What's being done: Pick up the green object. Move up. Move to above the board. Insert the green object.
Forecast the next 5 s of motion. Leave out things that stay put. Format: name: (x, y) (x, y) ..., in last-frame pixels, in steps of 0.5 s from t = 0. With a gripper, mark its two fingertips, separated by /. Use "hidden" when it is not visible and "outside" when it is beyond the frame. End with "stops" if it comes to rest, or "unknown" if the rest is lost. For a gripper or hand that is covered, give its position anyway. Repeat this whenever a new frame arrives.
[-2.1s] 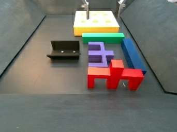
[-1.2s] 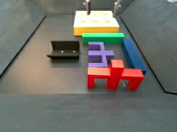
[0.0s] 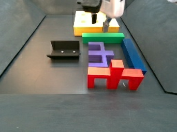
green bar: (103, 38) (103, 38) (103, 38) (103, 38) (103, 38) (103, 38) (103, 38) (103, 40) (102, 41) (103, 39) (104, 31)
gripper: (94, 23)/(104, 31) (97, 27)/(101, 36) (105, 29)/(108, 37) (106, 31)/(110, 39) (105, 33)/(109, 41) (104, 33)/(108, 42) (105, 34)/(108, 43) (105, 37)/(106, 41) (104, 37)/(105, 41) (104, 36)/(105, 40) (104, 33)/(105, 37)

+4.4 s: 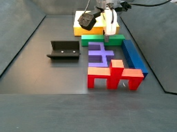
green bar: (103, 40) (103, 33) (104, 26) hidden hidden hidden hidden hidden hidden hidden (104, 0)
gripper: (104, 37)/(106, 41) (104, 35)/(105, 39) (106, 21)/(107, 25) outside outside outside outside outside outside outside outside

